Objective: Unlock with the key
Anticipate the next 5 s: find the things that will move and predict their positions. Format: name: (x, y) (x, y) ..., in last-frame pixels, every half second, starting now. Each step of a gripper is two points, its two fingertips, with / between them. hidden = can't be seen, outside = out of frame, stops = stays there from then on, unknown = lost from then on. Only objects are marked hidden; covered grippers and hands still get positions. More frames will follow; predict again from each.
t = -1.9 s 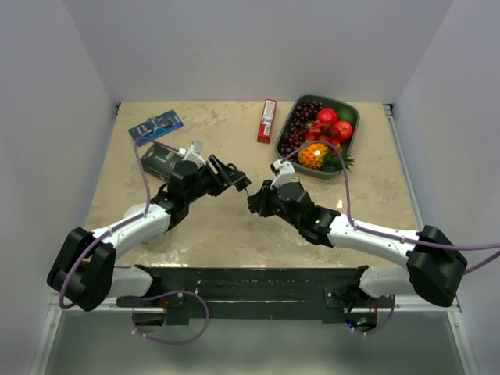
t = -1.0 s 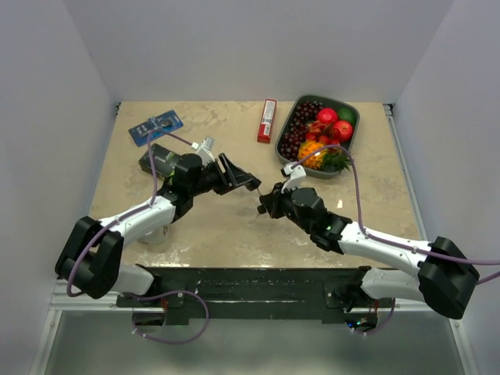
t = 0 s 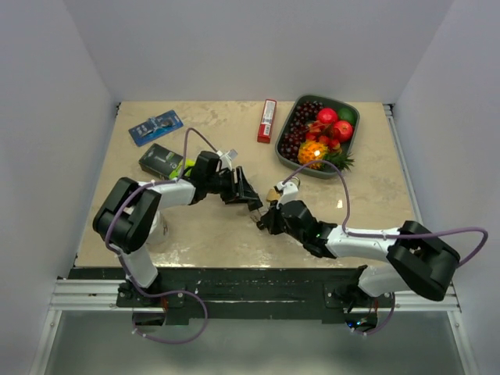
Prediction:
black padlock: (253, 201) (252, 199) (250, 198) (249, 197) (249, 196) (248, 194) (246, 193) (245, 192) (243, 192) (245, 187) (247, 184)
bunch of black-headed keys: (259, 221) (256, 220) (253, 220) (252, 219) (252, 219) (251, 217) (249, 214) (249, 213) stops
robot's left gripper: (248, 200)/(257, 196) (249, 201)/(258, 198) (247, 200)/(256, 196) (245, 200)/(254, 195) (245, 199)/(253, 194) (244, 198)/(253, 193) (242, 196)/(251, 191) (242, 198)/(251, 193) (240, 197)/(249, 192) (242, 192)/(250, 189) (244, 187)/(252, 186)
robot's right gripper: (261, 218)/(261, 218) (258, 218)/(258, 218) (256, 215)/(256, 215) (253, 214)/(253, 214) (252, 213)/(252, 213) (252, 211)/(252, 211) (249, 208)/(249, 208) (248, 204)/(248, 204) (247, 204)/(247, 204) (248, 202)/(248, 202) (250, 199)/(250, 199)

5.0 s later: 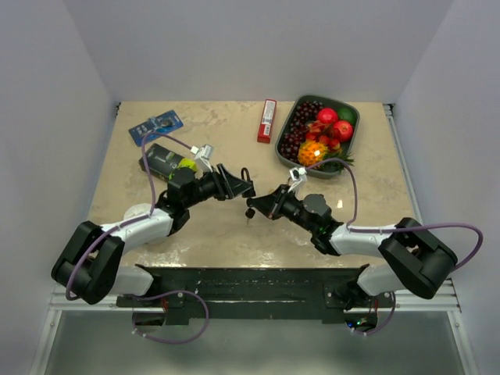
black padlock: (248, 184) (248, 181) (249, 179) (251, 182) (246, 196) (248, 206) (247, 212) (245, 215) (246, 211) (248, 206) (237, 209)
bunch of black-headed keys: (250, 210) (249, 207) (251, 206) (253, 207) (244, 217) (243, 226) (241, 232) (239, 237) (240, 234) (241, 230) (226, 234)
robot's left gripper: (244, 187)/(252, 186) (245, 186)/(252, 187) (247, 182)/(254, 184) (246, 185)/(256, 184) (241, 198)/(251, 197) (248, 199)/(251, 205) (248, 211)/(246, 218) (248, 212)/(244, 219) (247, 212)/(244, 219) (244, 205)/(247, 211) (222, 209)/(233, 213)
robot's right gripper: (250, 199)/(250, 199) (251, 199)/(251, 199) (251, 196)/(251, 196) (253, 197)/(256, 196) (258, 195)/(269, 192) (246, 188)/(253, 175) (248, 206)/(250, 191) (248, 210)/(249, 197) (250, 204)/(251, 199) (255, 196)/(255, 195) (242, 201)/(242, 200)

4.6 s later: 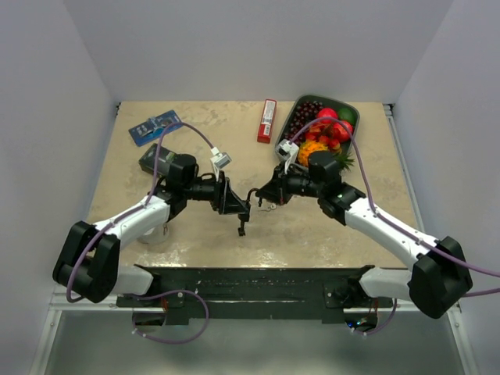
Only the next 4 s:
black padlock: (248, 205) (235, 210) (223, 213) (232, 203) (241, 194) (244, 191) stops
bunch of black-headed keys: (241, 230) (224, 234) (210, 236) (218, 227) (227, 217) (230, 214) stops
robot's left gripper: (243, 203)/(247, 209) (218, 210)/(229, 214) (213, 211)/(226, 215) (224, 200)/(237, 204) (233, 189)/(246, 192) (224, 177)/(246, 181) (202, 148)/(229, 151) (162, 154)/(192, 152) (152, 154)/(182, 154)
robot's right gripper: (256, 195)/(256, 194) (239, 202)/(239, 201) (236, 202)/(237, 202) (248, 192)/(248, 192) (257, 185)/(258, 185) (258, 184)/(259, 184) (257, 182)/(266, 181) (258, 175)/(271, 173) (290, 157)/(304, 155)

